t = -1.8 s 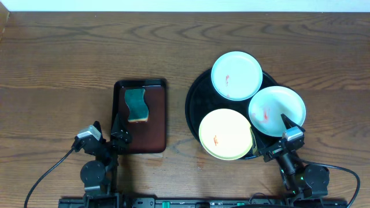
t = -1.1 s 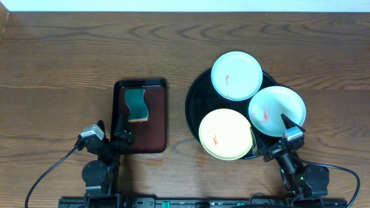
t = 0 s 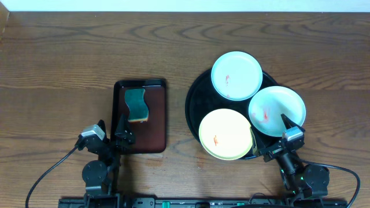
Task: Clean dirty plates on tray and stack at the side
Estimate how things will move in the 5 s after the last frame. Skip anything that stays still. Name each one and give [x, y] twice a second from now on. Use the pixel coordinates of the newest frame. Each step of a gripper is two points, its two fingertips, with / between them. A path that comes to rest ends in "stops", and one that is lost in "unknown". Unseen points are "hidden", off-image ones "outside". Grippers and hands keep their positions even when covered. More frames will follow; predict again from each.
robot's left gripper: [102, 122]/[123, 116] [106, 114]/[128, 112] [105, 117]/[129, 108] [122, 114]/[138, 109] [128, 111]/[141, 108] [135, 110]/[137, 110] [132, 106]/[134, 106] [138, 108]/[140, 107] stops
robot's right gripper: [252, 127]/[281, 116] [259, 127]/[290, 115] [260, 104]/[290, 98] [251, 107]/[274, 103] [251, 109]/[274, 105] [252, 109]/[273, 105] [252, 109]/[274, 105] stops

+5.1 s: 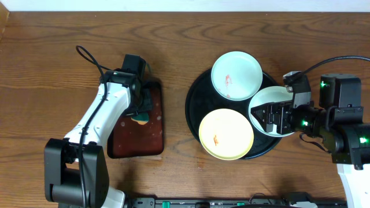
green and yellow sponge: [140, 109] [139, 110] [135, 115] [133, 117] [133, 117] [133, 117] [133, 118] [134, 120] [136, 121] [135, 119] [140, 115]
robot's left gripper: [137, 110]/[139, 110] [138, 105]/[140, 105] [129, 119]/[144, 116] [116, 116]/[135, 110] [107, 119]/[130, 113] [127, 109]/[141, 106] [125, 116]/[134, 113] [131, 116]/[132, 115] [132, 116]/[133, 116] [132, 120]/[133, 120] [138, 108]/[139, 108]
robot's right gripper: [253, 110]/[275, 107] [254, 110]/[277, 107] [254, 112]/[278, 110] [255, 116]/[278, 114] [257, 114]/[281, 110] [253, 117]/[277, 113] stops

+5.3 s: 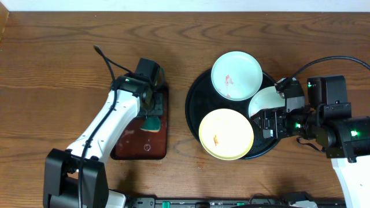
green and yellow sponge: [151, 117] [144, 115] [140, 114] [139, 115] [163, 114] [193, 116] [217, 125] [216, 124] [221, 122] [216, 120] [214, 116]
yellow plate: [226, 134] [226, 134] [226, 134] [224, 126] [223, 122] stops
light blue plate: [236, 76] [236, 76] [236, 76] [236, 76] [238, 74] [239, 72] [239, 72] [240, 72] [240, 72] [240, 72] [246, 72]
robot's left gripper: [149, 110]/[151, 110] [142, 111]/[144, 111] [136, 108]/[138, 108] [136, 108]/[138, 108] [147, 105]/[149, 105] [199, 112]/[200, 112] [219, 122]/[221, 122] [214, 121]/[216, 121] [226, 115]/[228, 115] [205, 117]/[207, 117] [209, 114]/[211, 114]
robot's right gripper: [252, 119]/[277, 115] [258, 120]/[277, 120] [250, 140]/[260, 141] [248, 126]/[248, 126] [250, 123]/[250, 123] [248, 124]/[248, 124] [248, 125]/[248, 125] stops

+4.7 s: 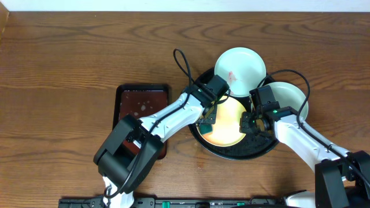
green and yellow sponge: [209, 119] [217, 114] [223, 114] [233, 124] [217, 119] [205, 116] [220, 116] [219, 122] [205, 116] [173, 107] [147, 110]
yellow plate: [223, 121] [226, 119] [231, 118] [232, 122] [227, 123] [224, 123] [223, 124] [223, 124] [223, 125] [223, 125] [227, 115]
light blue plate: [280, 106] [286, 110] [291, 112] [289, 106] [283, 107] stops
light blue plate: [240, 72] [249, 72] [255, 72] [247, 72] [242, 74] [243, 74] [242, 74] stops
round black tray: [238, 112] [242, 111] [245, 111] [246, 112] [240, 114] stops
robot's left gripper: [198, 116]/[200, 116] [219, 112]/[221, 112] [226, 112]/[227, 112] [238, 123]/[240, 123] [215, 120]/[216, 120] [200, 111]/[202, 111] [218, 113]/[220, 113] [213, 119]/[215, 119] [198, 113]/[200, 113] [166, 98]/[168, 98] [137, 108]/[139, 108]
robot's right gripper: [248, 127]/[248, 127] [251, 126]/[251, 126] [254, 126]/[254, 126] [257, 126]/[257, 126] [251, 128]/[251, 128] [249, 128]/[249, 128] [249, 128]/[249, 128] [249, 128]/[249, 128] [246, 128]/[246, 128] [249, 129]/[249, 129] [254, 103]/[254, 103]

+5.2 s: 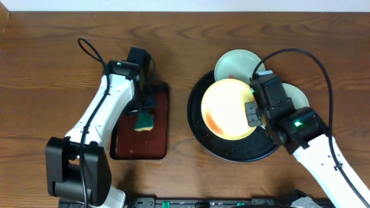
green and yellow sponge: [145, 116] [147, 107] stops
yellow plate: [230, 109] [232, 110] [227, 108] [230, 107] [230, 107] [228, 107] [230, 106] [235, 106] [237, 109] [239, 106] [246, 114]
robot's left gripper: [138, 110]/[143, 109] [124, 107]/[143, 102] [120, 113]/[143, 107] stops
robot's right gripper: [259, 103]/[259, 103] [257, 102]/[257, 102] [250, 102]/[250, 102] [252, 101]/[252, 101] [252, 101]/[252, 101] [251, 99]/[251, 99] [249, 99]/[249, 99] [252, 100]/[252, 100] [255, 102]/[255, 102] [258, 99]/[258, 99] [268, 106]/[268, 106]

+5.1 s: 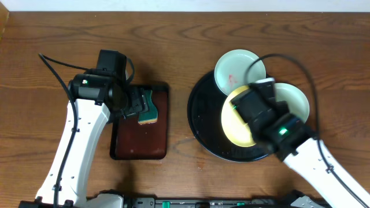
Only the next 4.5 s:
yellow plate: [247, 116] [277, 116] [307, 116] [337, 116] stops
light blue plate: [281, 108] [281, 108] [281, 108] [281, 108] [281, 108] [281, 108] [272, 109] [253, 116] [246, 123] [246, 124]
robot's right gripper: [273, 108]/[273, 108] [336, 111]/[336, 111] outside [357, 126]/[363, 135] [327, 109]/[337, 116] [310, 115]/[312, 117] [305, 115]/[305, 115] [272, 124]/[272, 124] [258, 124]/[266, 125] [269, 127]/[275, 128]

